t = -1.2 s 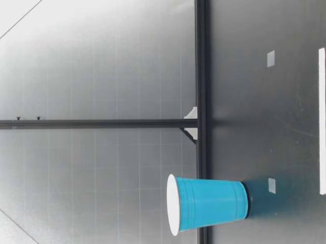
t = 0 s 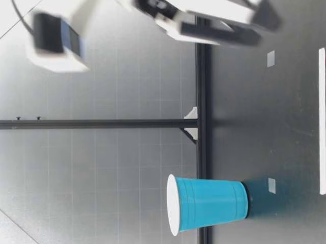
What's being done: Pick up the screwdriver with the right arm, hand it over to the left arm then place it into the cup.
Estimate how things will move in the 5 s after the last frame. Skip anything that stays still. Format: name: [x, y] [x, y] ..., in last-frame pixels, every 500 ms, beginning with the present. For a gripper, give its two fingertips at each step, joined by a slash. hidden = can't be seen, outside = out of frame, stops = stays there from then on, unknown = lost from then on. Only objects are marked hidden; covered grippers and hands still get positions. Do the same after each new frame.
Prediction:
yellow-handled screwdriver: hidden hidden hidden hidden [278, 71] [157, 110] [110, 145] [98, 154] [99, 160] [106, 184] [117, 211]
right gripper: [280, 24]/[261, 38] [325, 26]/[315, 42] [325, 33]/[325, 47] [325, 40]/[325, 45] [298, 64]/[290, 62] [162, 114]/[163, 109] [115, 152]/[119, 146] [105, 161]/[109, 154] [97, 162]/[104, 155] [66, 130]/[82, 126] [34, 81]/[54, 84]
left gripper: outside outside outside outside outside [54, 191]/[69, 184] [47, 166]/[63, 160] [48, 158]/[59, 155] [56, 160]/[61, 159] [67, 181]/[72, 181] [81, 206]/[85, 206]

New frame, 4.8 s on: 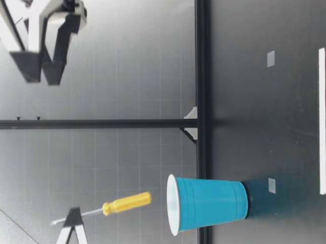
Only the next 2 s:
yellow-handled screwdriver: [103, 210] [139, 214] [176, 217] [198, 220] [198, 220]
right gripper: [33, 82]/[54, 84] [34, 79]/[55, 82] [35, 77]/[56, 80] [34, 75]/[56, 78] [33, 74]/[54, 77]
left gripper: [73, 208]/[77, 207] [92, 204]/[96, 203] [111, 199]/[115, 198] [99, 195]/[105, 195] [64, 194]/[72, 195]

